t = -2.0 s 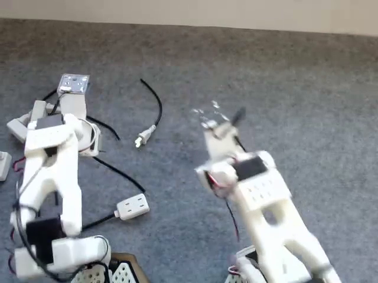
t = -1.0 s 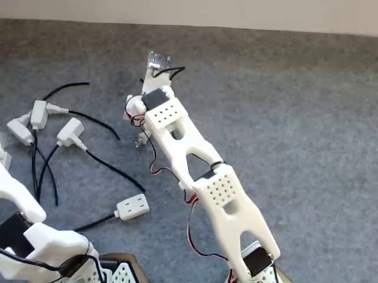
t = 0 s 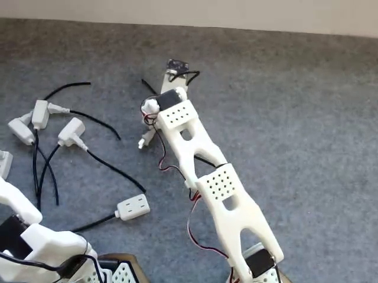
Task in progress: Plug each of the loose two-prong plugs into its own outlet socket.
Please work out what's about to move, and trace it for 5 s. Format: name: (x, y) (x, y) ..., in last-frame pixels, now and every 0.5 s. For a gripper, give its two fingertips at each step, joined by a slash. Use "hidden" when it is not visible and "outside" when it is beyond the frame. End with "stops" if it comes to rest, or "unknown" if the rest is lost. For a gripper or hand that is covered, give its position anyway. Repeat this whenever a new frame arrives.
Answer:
white two-prong plug with black cord: (154, 123) (143, 143) (157, 147) (171, 153) (180, 171) (176, 183) (177, 186) (176, 187) (170, 157) (166, 135) (168, 141)
left gripper: outside outside outside outside (0, 179)/(14, 173) (0, 181)/(17, 176) (0, 182)/(19, 177) (0, 182)/(21, 177) (27, 154)/(54, 152) (83, 144)/(117, 147) (124, 163)/(163, 168)
right gripper: (149, 129)/(158, 133) (138, 152)/(147, 153) (156, 161)/(166, 160) (175, 169)/(185, 165) (189, 188)/(198, 182) (188, 200)/(197, 193) (193, 200)/(202, 193) (193, 199)/(202, 192) (183, 171)/(191, 166) (174, 149)/(182, 144) (171, 159)/(181, 156)

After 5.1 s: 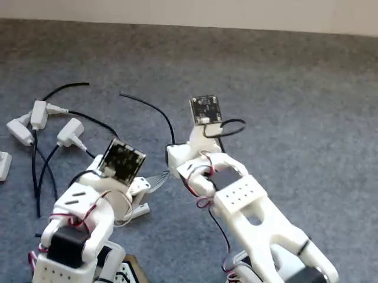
white two-prong plug with black cord: (168, 142) (168, 144) (165, 148) (168, 152) (173, 161) (182, 164) (174, 172) (146, 177) (131, 182) (124, 186) (127, 185)
left gripper: (130, 166)/(169, 171) (135, 172)/(173, 180) (132, 169)/(154, 173) (132, 169)/(154, 174) (132, 169)/(169, 175) (126, 165)/(163, 170) (50, 130)/(90, 130) outside outside outside outside
right gripper: (171, 162)/(180, 159) (168, 162)/(178, 160) (167, 167)/(177, 166) (171, 167)/(180, 166) (178, 169)/(188, 167) (192, 172)/(201, 169) (184, 181)/(194, 178) (159, 188)/(168, 184) (144, 194)/(154, 189) (138, 197)/(147, 192) (140, 196)/(149, 191)

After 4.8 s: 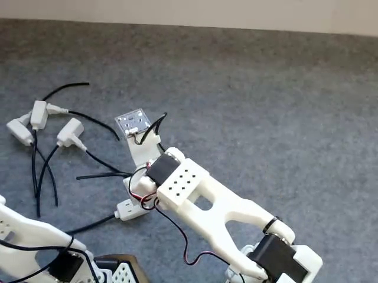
white two-prong plug with black cord: (126, 185) (128, 184) (130, 183) (134, 178) (143, 164) (154, 146) (164, 127) (168, 133) (166, 146) (164, 160) (170, 175)
left gripper: outside outside outside outside outside outside (0, 139)/(32, 137) (63, 150)/(100, 152) (117, 164)/(157, 168) (120, 170)/(161, 175) (109, 165)/(149, 168)
right gripper: (139, 196)/(149, 192) (140, 196)/(150, 191) (141, 195)/(151, 191) (144, 192)/(153, 188) (150, 176)/(160, 172) (160, 154)/(169, 149) (169, 132)/(178, 127) (172, 137)/(181, 132) (170, 151)/(178, 146) (169, 166)/(178, 162) (181, 182)/(190, 178)

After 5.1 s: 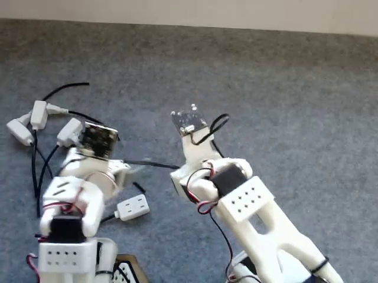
white two-prong plug with black cord: (171, 178) (162, 172) (126, 177) (126, 184) (123, 190) (122, 191) (126, 188) (126, 185) (118, 177) stops
left gripper: (106, 164)/(146, 167) (38, 129)/(84, 128) outside outside outside outside outside outside (0, 150)/(10, 142) (15, 131)/(60, 132) (78, 166)/(114, 188)
right gripper: (183, 185)/(193, 182) (177, 183)/(187, 178) (141, 189)/(150, 183) (140, 195)/(149, 189) (136, 199)/(144, 193) (134, 200)/(142, 194) (136, 199)/(144, 193) (135, 198)/(145, 191) (133, 165)/(154, 150) (207, 121)/(236, 115) (230, 169)/(260, 161)

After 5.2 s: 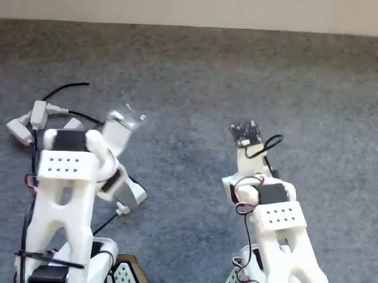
white two-prong plug with black cord: (115, 176) (114, 176) (111, 153) (112, 113) (116, 109) stops
white outlet socket with black cord: (125, 206) (123, 205) (119, 178) (123, 133) (129, 131) stops
left gripper: (103, 180)/(135, 210) (114, 192)/(135, 217) (115, 167)/(129, 181) (121, 120)/(135, 134) (120, 110)/(141, 129) (105, 118)/(118, 129) (102, 150)/(109, 154) (107, 171)/(113, 173) (106, 182)/(112, 183) (102, 189)/(108, 190) (101, 192)/(107, 193)
right gripper: (239, 189)/(269, 180) (240, 192)/(273, 182) (239, 193)/(272, 183) (237, 195)/(270, 184) (237, 195)/(269, 184) (237, 195)/(262, 186) (240, 189)/(254, 185) (237, 183)/(246, 181) (235, 182)/(243, 180) (237, 194)/(244, 192) (237, 202)/(245, 200)

